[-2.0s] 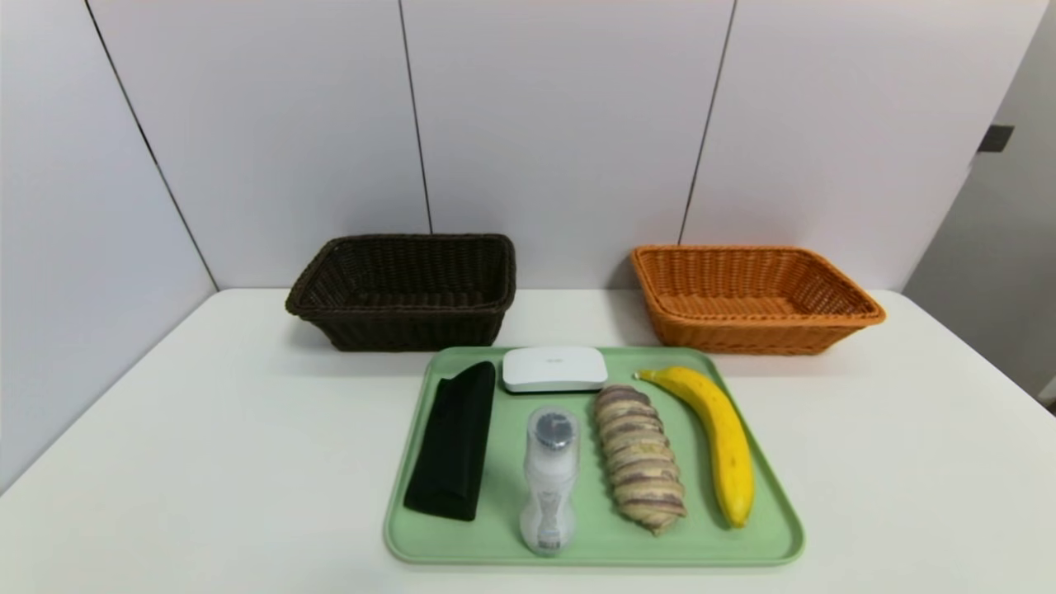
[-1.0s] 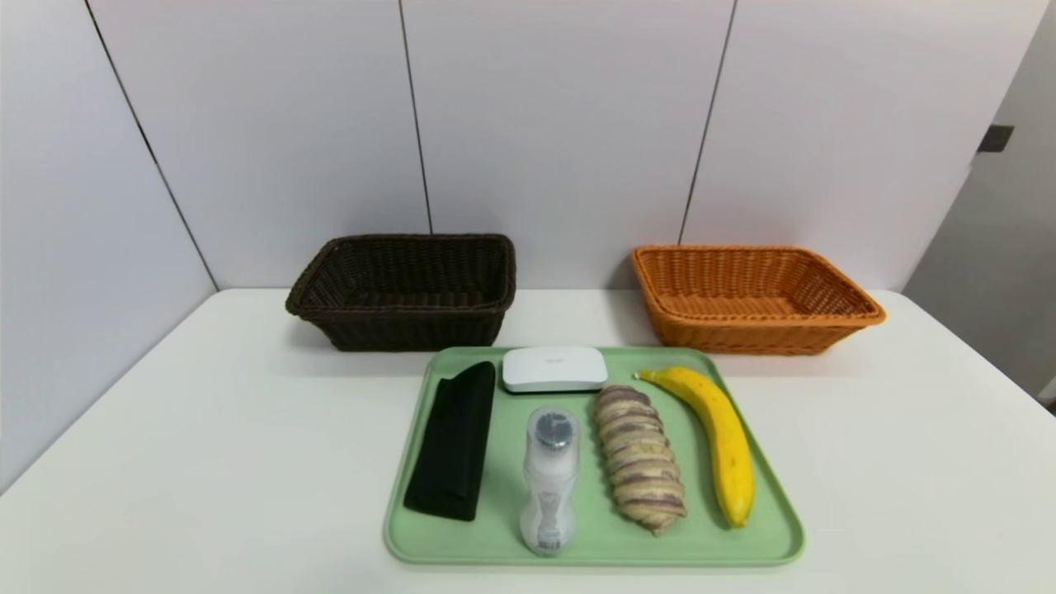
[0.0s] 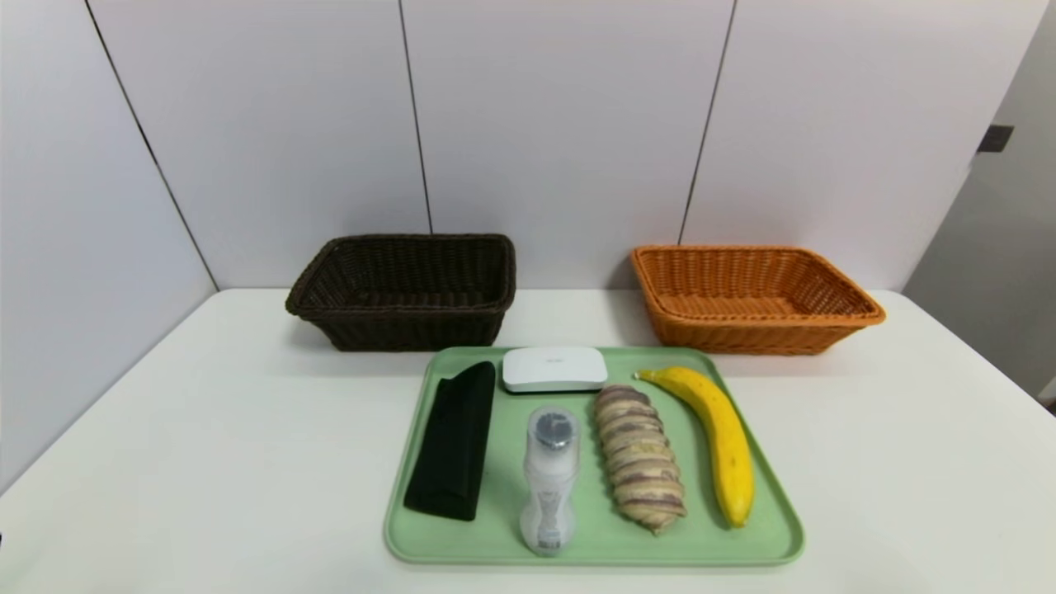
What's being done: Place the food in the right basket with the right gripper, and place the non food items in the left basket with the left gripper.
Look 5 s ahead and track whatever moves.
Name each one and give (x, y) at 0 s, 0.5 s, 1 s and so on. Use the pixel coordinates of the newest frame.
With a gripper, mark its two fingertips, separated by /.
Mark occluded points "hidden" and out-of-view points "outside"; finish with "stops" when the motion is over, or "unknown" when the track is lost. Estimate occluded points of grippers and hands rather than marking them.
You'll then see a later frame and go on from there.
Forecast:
robot's left gripper: outside outside/(73, 277) (84, 253)/(186, 254) (129, 267)/(224, 268) (139, 252)/(235, 254) (139, 250)/(236, 253) (137, 256)/(234, 260) (137, 275)/(235, 280) (133, 279)/(231, 284) stops
robot's right gripper: outside (1029, 242)/outside (909, 270)/(996, 233) (860, 281)/(942, 251) (750, 285)/(824, 263) (704, 379)/(783, 356) (712, 430)/(791, 404) (689, 436)/(764, 414) (675, 442)/(749, 423) (672, 445)/(746, 428) (667, 422)/(742, 410)

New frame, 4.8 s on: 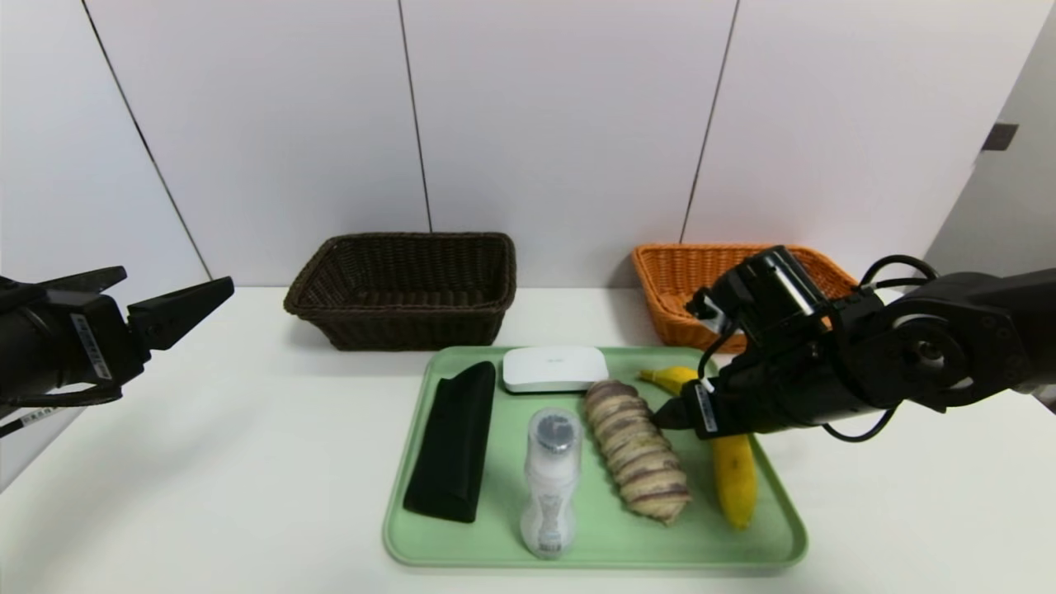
yellow banana: (718, 429) (718, 429) (718, 429) (718, 429) (718, 429) (718, 429) (718, 429) (718, 430) (721, 439) (715, 434) (723, 379)
robot's left gripper: (129, 280)/(228, 285) (131, 285)/(229, 290) (129, 293)/(228, 299) (127, 299)/(226, 306) (128, 303)/(227, 309) (128, 306)/(227, 313) (128, 311)/(226, 318) stops
robot's right gripper: (665, 425)/(739, 412) (672, 420)/(748, 407) (684, 436)/(760, 423) (682, 438)/(758, 426) (678, 426)/(753, 410) (676, 430)/(750, 413) (674, 436)/(748, 418) (676, 442)/(747, 424) (702, 442)/(726, 436) (701, 434)/(720, 429) (711, 383)/(731, 379)

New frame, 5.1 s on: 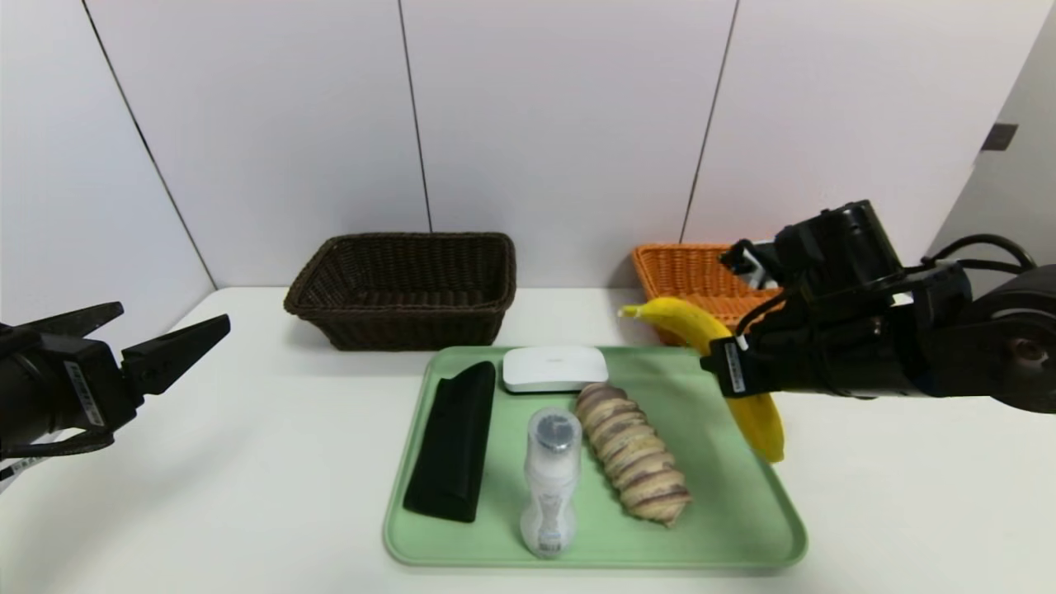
yellow banana: (726, 363) (737, 286) (759, 218) (766, 215) (774, 221) (784, 242) (778, 256) (774, 265) (772, 269) (771, 267) (763, 271)
robot's left gripper: (125, 315)/(223, 322) (121, 325)/(220, 333) (114, 333)/(216, 351) (108, 332)/(211, 350) (107, 332)/(210, 349) (108, 332)/(211, 349) (106, 333)/(210, 350) (100, 336)/(205, 354) (96, 334)/(201, 351) stops
robot's right gripper: (714, 365)/(733, 361) (725, 288)/(745, 284) (748, 228)/(768, 224) (750, 207)/(769, 202) (772, 228)/(789, 222) (776, 248)/(793, 243) (769, 263)/(785, 258) (766, 275)/(781, 270) (765, 282)/(781, 277) (765, 277)/(780, 272) (761, 268)/(780, 262)

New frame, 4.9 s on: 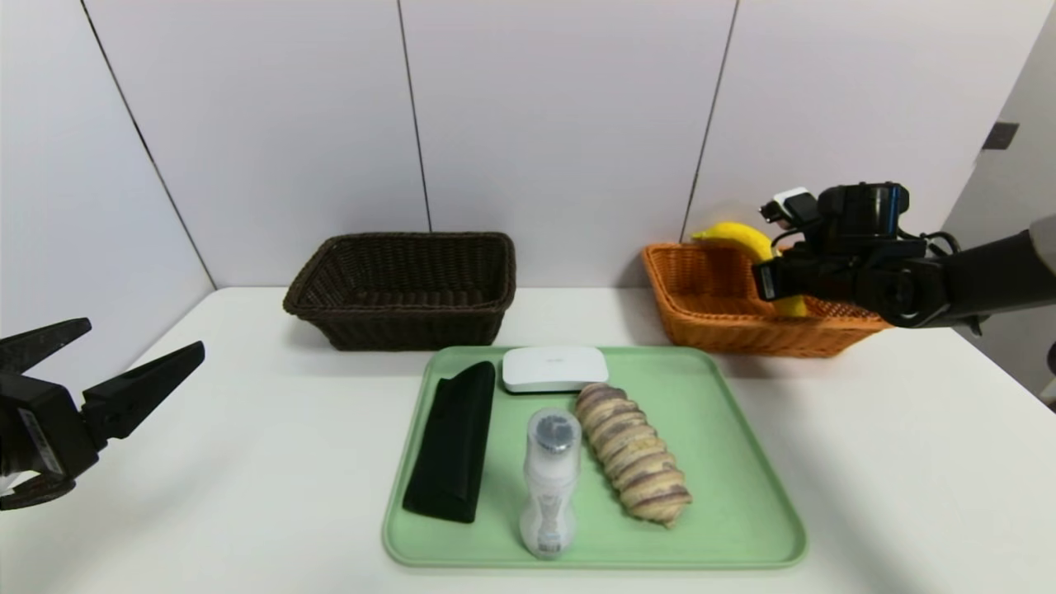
yellow banana: (767, 261) (752, 298) (746, 301) (741, 302) (738, 302) (738, 302) hidden hidden (738, 302) stops
robot's left gripper: (93, 331)/(199, 349) (89, 330)/(196, 348) (88, 330)/(195, 348) (89, 330)/(195, 348) (93, 330)/(198, 348) (97, 342)/(202, 361) (95, 345)/(200, 364) (96, 349)/(201, 368) (96, 352)/(201, 371) stops
robot's right gripper: (762, 269)/(778, 264) (751, 269)/(792, 256) (733, 248)/(788, 229) (674, 216)/(738, 188) (629, 280)/(696, 241) (627, 391)/(699, 342) (615, 432)/(687, 381) (607, 447)/(678, 400) (594, 462)/(663, 420) (600, 471)/(663, 432) (628, 456)/(645, 445)

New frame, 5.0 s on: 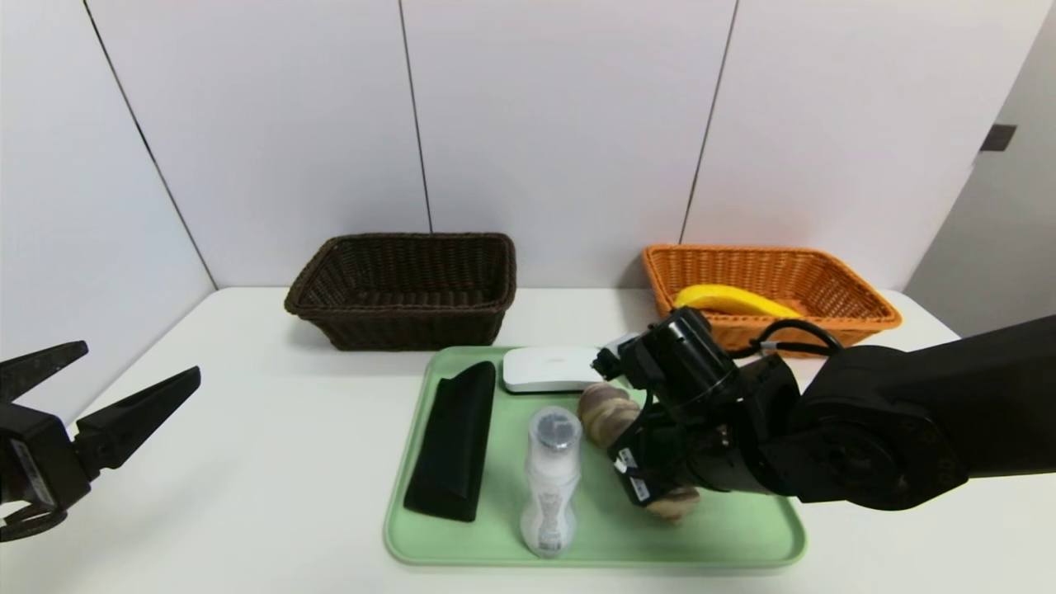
striped bread roll: (637, 452) (645, 436) (686, 350) (737, 271) (763, 254) (769, 265) (770, 267) (756, 266) (743, 267) stops
robot's right gripper: (628, 456)/(645, 445) (637, 439)/(644, 435) (667, 370)/(674, 367) (734, 268)/(741, 266) (765, 249)/(772, 247) (767, 269)/(773, 268) (768, 266)/(774, 265) (750, 264)/(785, 257) (740, 261)/(795, 250) (750, 236)/(818, 218) (763, 182)/(845, 156)

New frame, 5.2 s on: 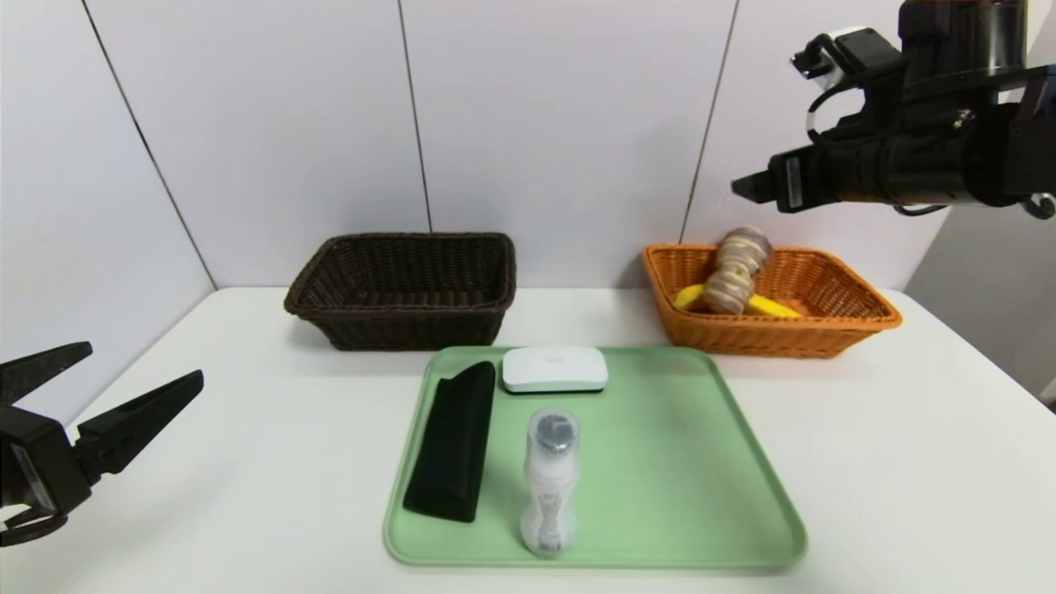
robot's left gripper: (93, 355)/(197, 377) (97, 344)/(200, 366) (104, 316)/(206, 335) (172, 260)/(266, 281) (325, 293)/(405, 326) (412, 400)/(474, 487) (425, 454)/(472, 575) (450, 439)/(501, 551) (470, 458)/(522, 557) (498, 447)/(552, 540) (523, 449)/(579, 539)
robot's right gripper: (746, 186)/(831, 160) (733, 225)/(822, 198) (814, 260)/(915, 236) (888, 336)/(1004, 313) (897, 347)/(1014, 323) (892, 350)/(1008, 324) (881, 350)/(994, 320) (880, 350)/(992, 318) (874, 344)/(984, 311) (864, 341)/(972, 307) (862, 342)/(969, 309)

